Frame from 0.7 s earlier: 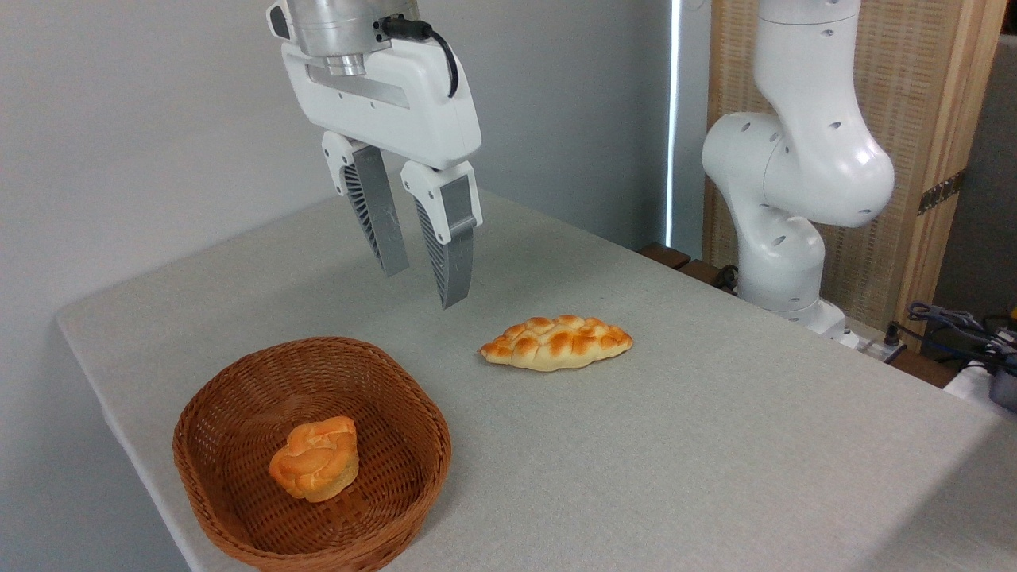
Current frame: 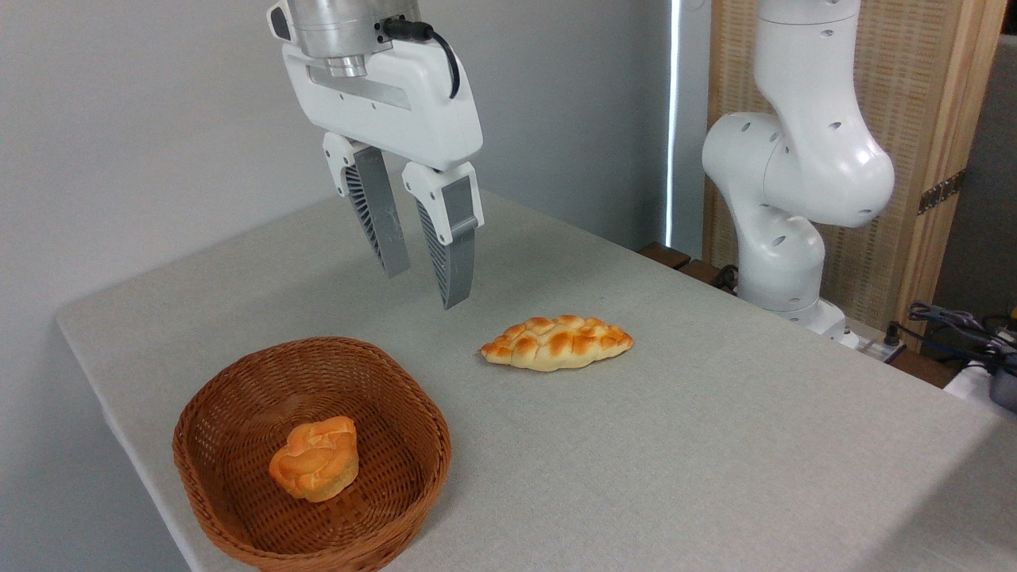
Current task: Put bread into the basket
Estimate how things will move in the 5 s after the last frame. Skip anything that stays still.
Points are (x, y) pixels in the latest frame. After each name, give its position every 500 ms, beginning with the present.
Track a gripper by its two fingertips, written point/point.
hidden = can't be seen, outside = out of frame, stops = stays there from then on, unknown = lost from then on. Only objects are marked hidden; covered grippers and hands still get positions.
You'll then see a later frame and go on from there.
long braided bread loaf: (556, 342) (556, 342) (556, 342) (556, 342) (556, 342) (556, 341) (555, 339) (555, 336) (552, 335) (530, 332) (438, 313)
white gripper with gray fingers: (399, 272)/(454, 304) (445, 271)/(491, 307) (492, 270)/(528, 311) (539, 268)/(564, 315) (548, 299)/(573, 341) (556, 323)/(579, 362) (558, 328)/(576, 358) (559, 332)/(573, 354) (558, 331)/(568, 346) (540, 323)/(547, 332) (461, 302)/(469, 310)

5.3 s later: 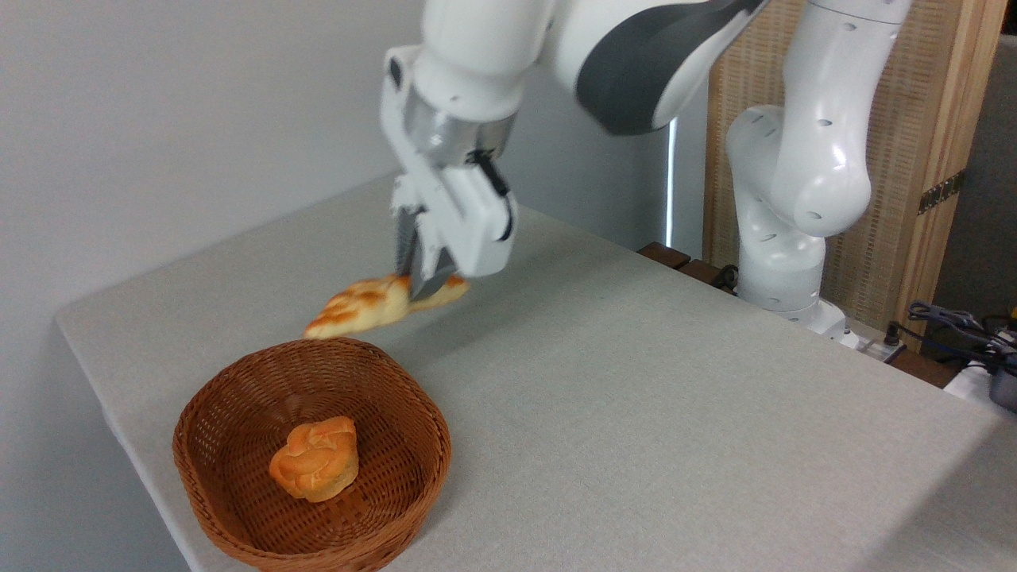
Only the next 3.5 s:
long braided bread loaf: (383, 302) (293, 357) (280, 380) (287, 394) (294, 409) stops
white gripper with gray fingers: (413, 289)/(423, 297) (326, 345)/(335, 353) (324, 330)/(343, 349) (344, 298)/(375, 330) (365, 265)/(407, 312) (369, 273)/(422, 309) (372, 287)/(432, 311) (380, 291)/(439, 316)

